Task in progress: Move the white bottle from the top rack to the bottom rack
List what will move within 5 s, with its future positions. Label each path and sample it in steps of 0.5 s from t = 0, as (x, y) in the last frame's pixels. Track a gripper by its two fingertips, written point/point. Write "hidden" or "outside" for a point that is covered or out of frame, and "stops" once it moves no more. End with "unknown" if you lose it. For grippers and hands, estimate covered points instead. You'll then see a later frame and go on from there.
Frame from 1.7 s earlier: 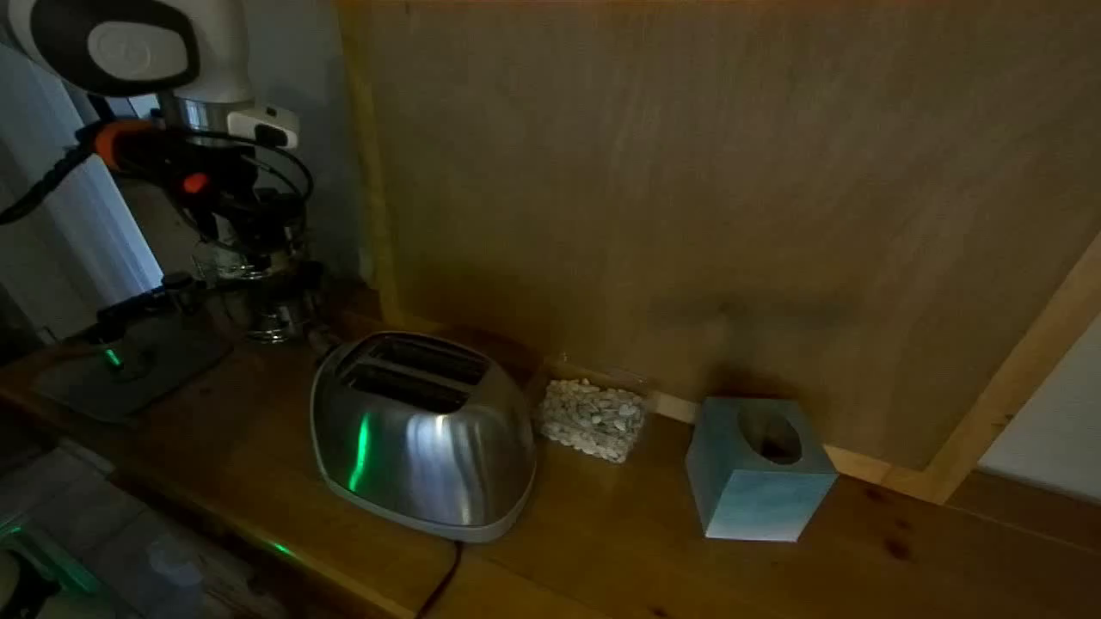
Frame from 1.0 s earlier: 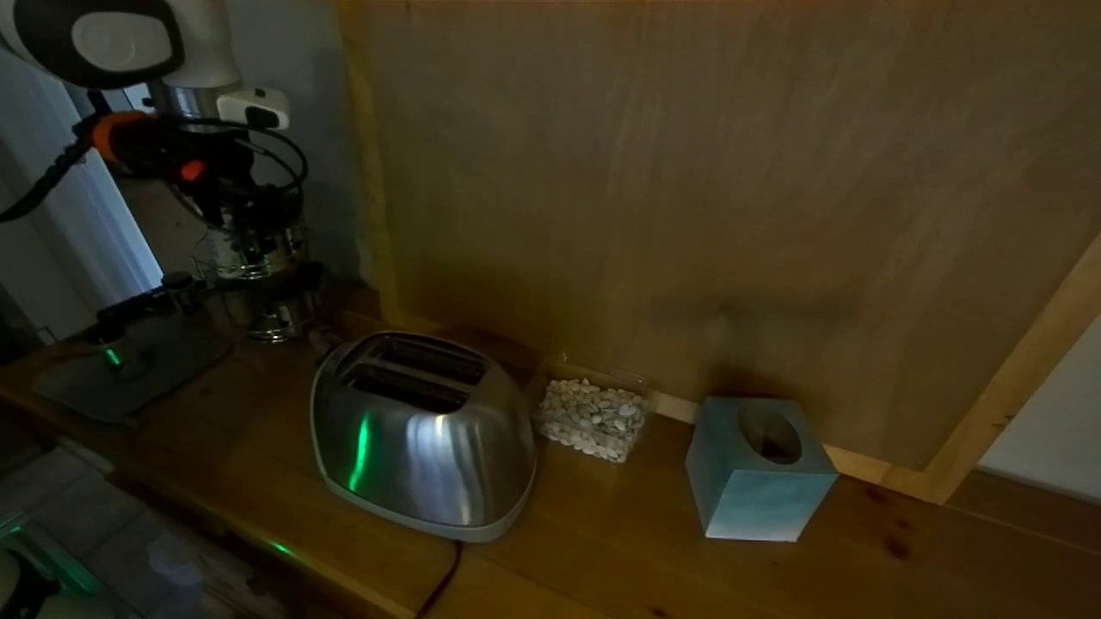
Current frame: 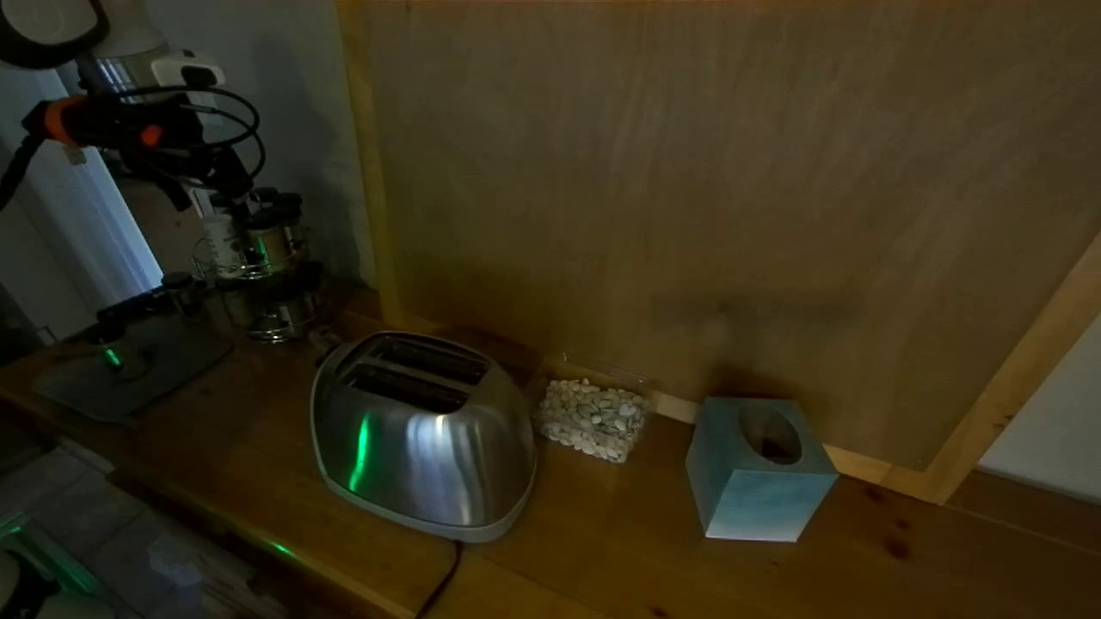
white bottle: (222, 239) (222, 239) (222, 239) (222, 239) (224, 238) (233, 231) (227, 221) (217, 236) (217, 254) (216, 279) (227, 294)
gripper: (241, 216)/(188, 208) (239, 227)/(186, 219) (240, 234)/(202, 227) (246, 232)/(203, 224) (243, 237)/(219, 231) (253, 232)/(231, 226) (249, 207)/(226, 200) (233, 234)/(214, 221) (234, 248)/(218, 234) (230, 280)/(221, 260) (241, 307)/(244, 284)

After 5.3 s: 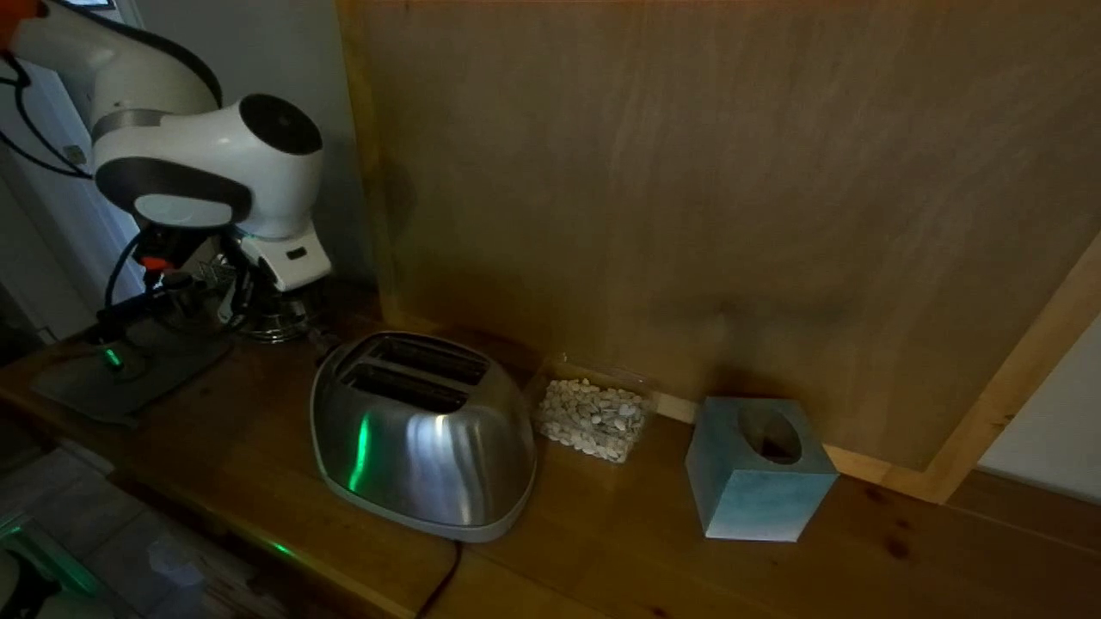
gripper: (245, 312)/(253, 289) (250, 317)/(262, 295) (248, 319)/(261, 297) (244, 319)/(258, 298) (253, 322)/(269, 302) (257, 316)/(273, 295) (249, 317)/(265, 297) (254, 324)/(269, 304) (262, 325)/(278, 304) (254, 329)/(278, 295) (255, 330)/(281, 285)

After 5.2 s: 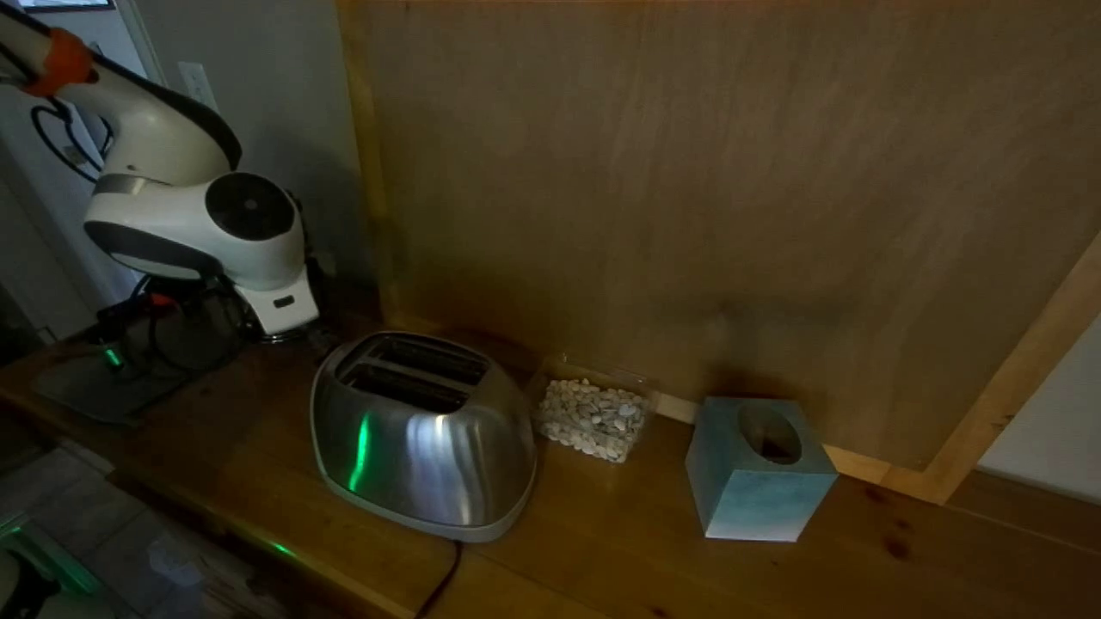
gripper: (259, 329)/(283, 282) (250, 330)/(274, 283) (240, 341)/(268, 295) (240, 342)/(270, 297) (247, 344)/(283, 303) (256, 334)/(296, 296) (258, 324)/(299, 287) (262, 321)/(301, 283) (269, 316)/(305, 276) (270, 313)/(304, 273) (274, 331)/(309, 294)

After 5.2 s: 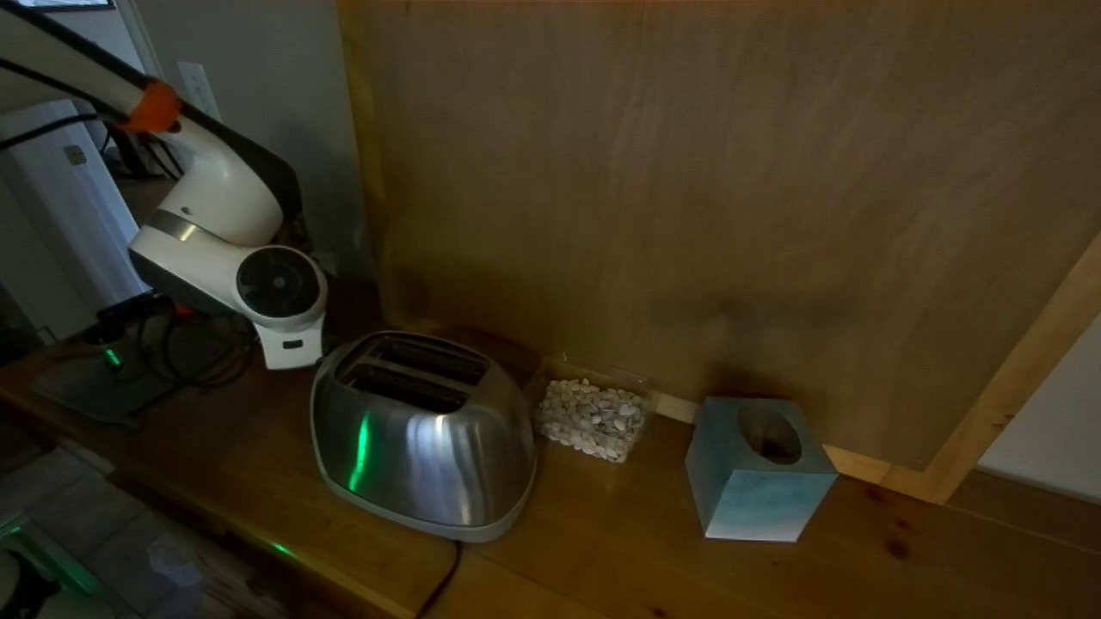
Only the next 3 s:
gripper: (277, 328)/(304, 300) (273, 315)/(280, 307) (254, 302)/(254, 301) (244, 300)/(247, 298) (258, 322)/(280, 301) (260, 331)/(299, 292) (252, 299)/(290, 255)

